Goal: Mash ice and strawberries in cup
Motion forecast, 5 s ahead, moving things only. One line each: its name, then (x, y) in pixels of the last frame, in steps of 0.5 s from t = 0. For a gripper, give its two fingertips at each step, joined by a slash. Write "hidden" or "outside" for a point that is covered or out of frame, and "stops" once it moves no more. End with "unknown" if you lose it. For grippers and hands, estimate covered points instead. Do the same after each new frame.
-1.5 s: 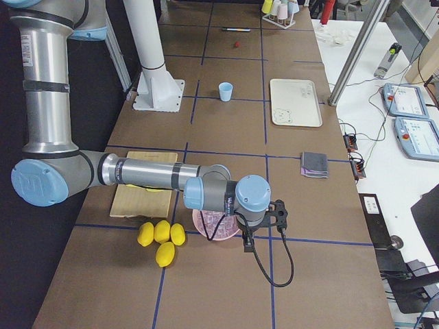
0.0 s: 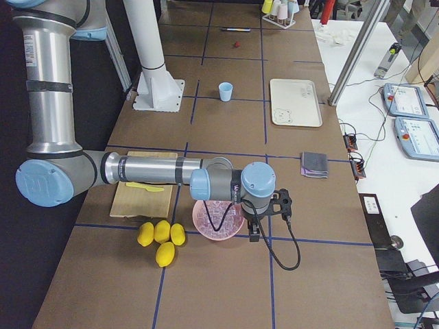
robot's right gripper: (251, 208)/(253, 233) (250, 196)/(252, 218) (236, 199)/(241, 219) (230, 204)/(235, 219) (227, 210)/(232, 224) (224, 209)/(229, 223) (223, 213)/(227, 225) (222, 214)/(226, 226) (220, 215)/(224, 227) (218, 217)/(221, 228) (218, 218)/(221, 226)

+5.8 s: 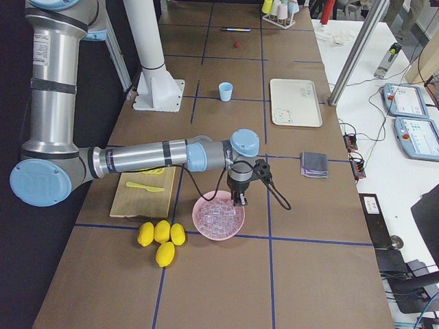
clear ice cube: (239, 206) (260, 160) (257, 127) (239, 103) (223, 81) (222, 80) (223, 83) hidden hidden hidden hidden
robot's right gripper: (234, 199)/(236, 205) (258, 161)/(260, 166) (256, 109)/(257, 113) (235, 83)/(235, 86) (221, 79)/(220, 82) (219, 79)/(219, 82) (222, 82)/(221, 84) (222, 82)/(222, 85) (223, 78)/(222, 86) (231, 70)/(228, 82) (232, 80)/(232, 93)

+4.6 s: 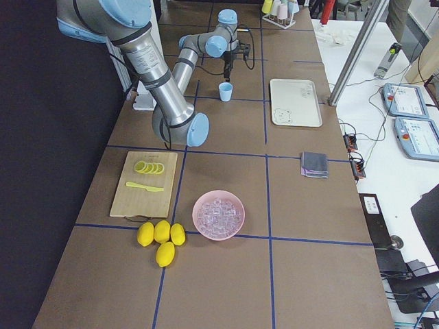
robot's right gripper: (232, 69)/(230, 82) (231, 85)/(232, 98) (227, 117)/(231, 133) (219, 159)/(225, 178) (215, 182)/(222, 203) (213, 192)/(218, 211) (211, 197)/(217, 214) (213, 199)/(218, 215) (215, 200)/(220, 215) (215, 201)/(219, 214) (214, 203)/(218, 216)

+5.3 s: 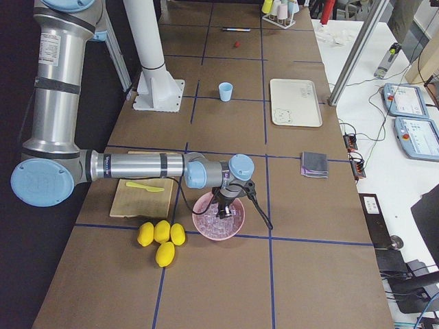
clear ice cube: (224, 219) (227, 201) (230, 184) (235, 151) (240, 103) (238, 90) (234, 84) hidden hidden hidden hidden
robot's right gripper: (214, 204)/(218, 215) (217, 205)/(219, 210) (223, 187)/(225, 191) (238, 143)/(240, 148) (240, 97)/(241, 101) (237, 81)/(237, 84) (233, 79)/(232, 82) (229, 81)/(229, 84) (226, 82)/(226, 85) (226, 79)/(226, 86) (227, 73)/(226, 85)

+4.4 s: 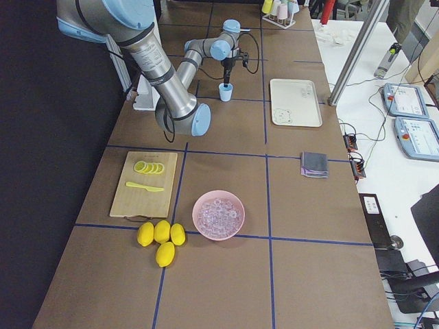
robot's right gripper: (226, 80)/(226, 86) (226, 74)/(226, 85) (227, 82)/(227, 95) (223, 113)/(226, 127) (217, 157)/(225, 173) (211, 193)/(220, 212) (211, 204)/(219, 223) (208, 206)/(215, 224) (204, 211)/(211, 226) stops

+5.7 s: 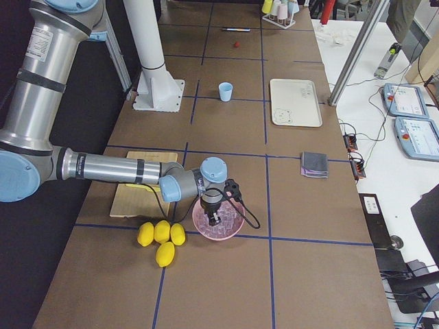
clear ice cube: (215, 225) (216, 221) (217, 217) (226, 203) (243, 178) (253, 152) (243, 125) (233, 98) (228, 85) hidden hidden
robot's right gripper: (207, 213)/(212, 224) (208, 214)/(211, 223) (209, 214)/(212, 219) (217, 200)/(220, 206) (242, 168)/(245, 173) (253, 120)/(255, 125) (239, 89)/(239, 93) (232, 82)/(232, 85) (225, 83)/(225, 86) stops

